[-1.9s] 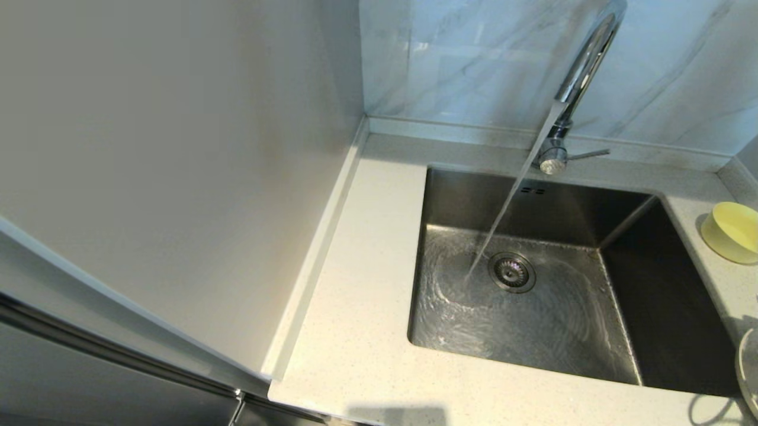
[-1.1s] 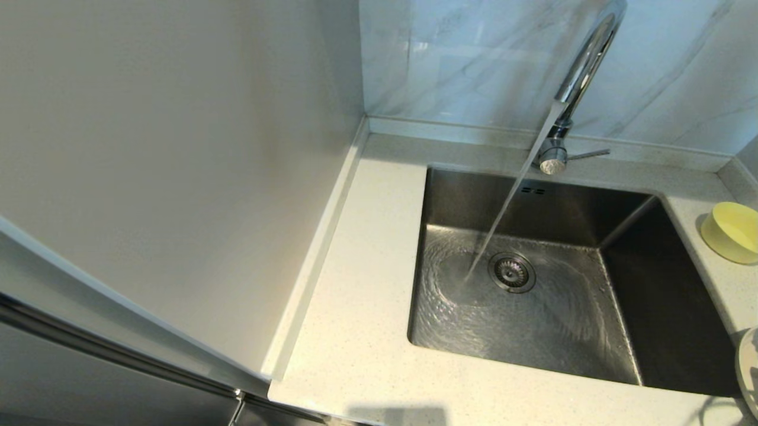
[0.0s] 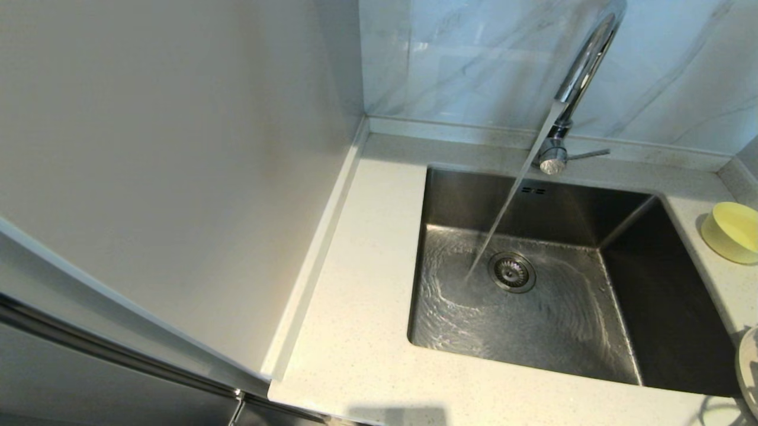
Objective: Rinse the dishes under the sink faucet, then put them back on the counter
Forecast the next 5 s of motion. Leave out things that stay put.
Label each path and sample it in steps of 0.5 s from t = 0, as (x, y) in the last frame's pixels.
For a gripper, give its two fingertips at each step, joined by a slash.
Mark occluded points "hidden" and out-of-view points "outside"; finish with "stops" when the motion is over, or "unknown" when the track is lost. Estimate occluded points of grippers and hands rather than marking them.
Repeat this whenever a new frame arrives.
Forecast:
robot's right gripper: outside outside outside (718, 232)/outside (694, 237)/outside (685, 241)/(750, 239) (686, 238)/(753, 239) (687, 237)/(754, 238) (691, 241)/outside (687, 239)/(755, 241) (689, 231)/(757, 232)

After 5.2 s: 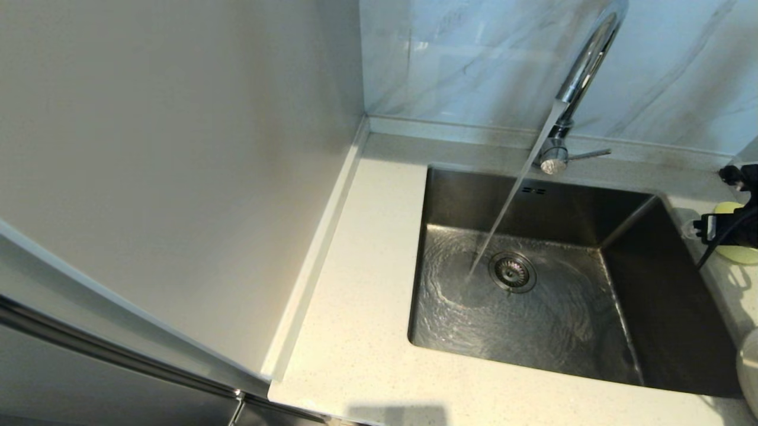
yellow bowl: (738, 232) (740, 226) (743, 221) (740, 215) (660, 215) (582, 213) (540, 200) (531, 190) (515, 189) (514, 192) (539, 205)
robot's right gripper: (686, 234)/(754, 234) (685, 232)/(749, 233) (716, 227)/(724, 227) (715, 211)/(717, 211) (667, 190)/(668, 190) (555, 203)/(556, 203) (517, 185)/(518, 185) (511, 176)/(512, 176) (494, 177)/(495, 177) (492, 178)/(493, 179) (520, 191)/(521, 192)

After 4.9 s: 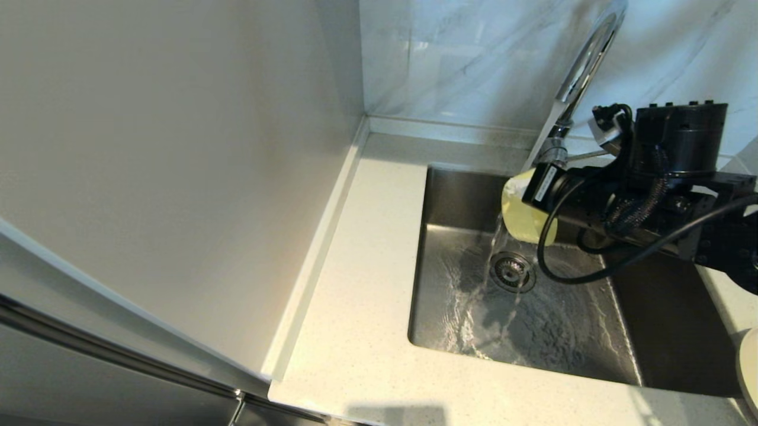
yellow bowl: (532, 207) (584, 188) (642, 173) (677, 132) (694, 103) (696, 128) (718, 134) (752, 132) (748, 174) (744, 216) (749, 241)
robot's right gripper: (513, 188)/(514, 188) (585, 159)/(585, 160) (663, 136)/(662, 138) (700, 105)/(698, 107) (726, 60)/(724, 62) (668, 168)/(667, 170) outside outside (713, 182)/(714, 182) (713, 216)/(714, 216) (726, 238)/(728, 238)

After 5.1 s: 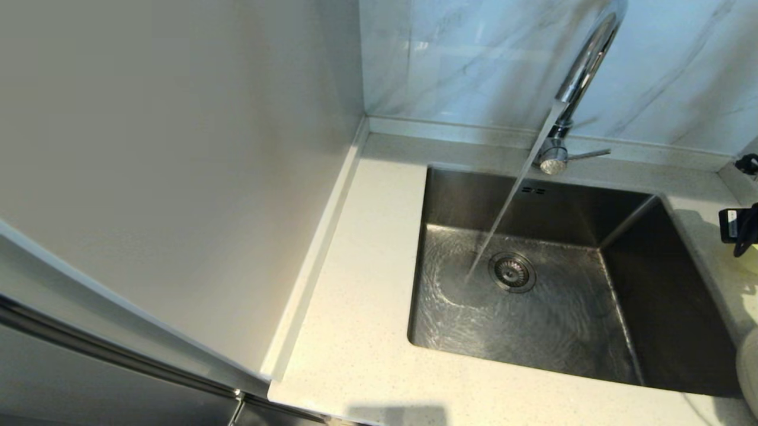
robot's right gripper: (728, 240)/(730, 240) (718, 246)/(741, 246) (713, 232)/outside (738, 214)/outside outside (699, 230)/(701, 231) (632, 199)/(634, 200) (609, 175)/(610, 175) (612, 166)/(613, 166) (594, 180)/(595, 180) (585, 176)/(586, 176)

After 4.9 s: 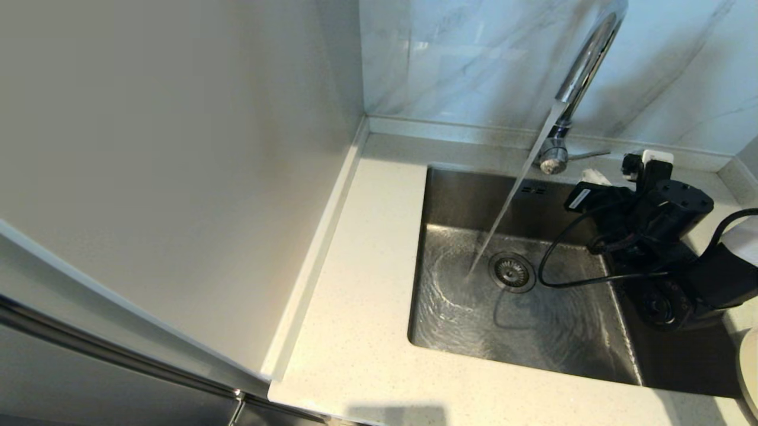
robot's right gripper: (586, 177)/(587, 178) (592, 163)/(593, 163) (603, 154)/(604, 155) (639, 158)/(640, 159) (722, 197)/(724, 197) outside outside outside outside outside outside

